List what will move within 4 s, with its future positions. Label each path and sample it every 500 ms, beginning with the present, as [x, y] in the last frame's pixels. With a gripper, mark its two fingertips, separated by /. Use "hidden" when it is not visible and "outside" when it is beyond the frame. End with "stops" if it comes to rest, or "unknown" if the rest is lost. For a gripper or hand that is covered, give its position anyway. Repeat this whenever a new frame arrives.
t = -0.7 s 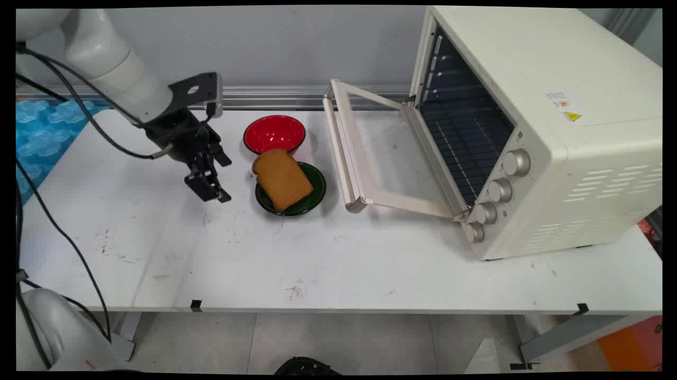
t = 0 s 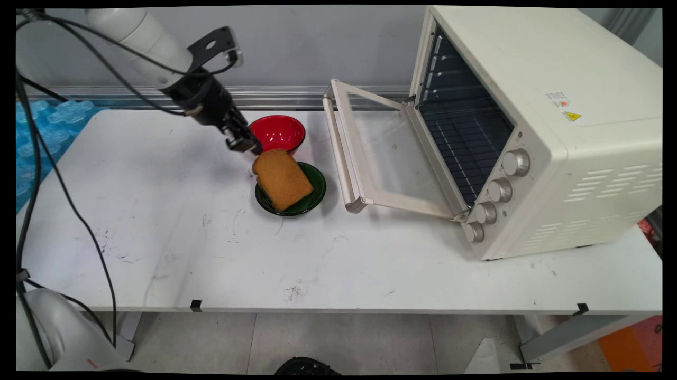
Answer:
cream oven door with glass panel: [387, 149] [387, 149] [387, 149] [387, 149] [387, 149] [389, 146] [395, 139] [407, 129] [416, 123]
black robot gripper: [260, 150]/[246, 149] [283, 149]/[266, 151] [306, 151]/[285, 156] [322, 156]/[301, 162] [332, 158]/[312, 163] [340, 153]/[320, 158] [351, 142]/[330, 149] [369, 126]/[349, 133] [382, 116]/[362, 122]

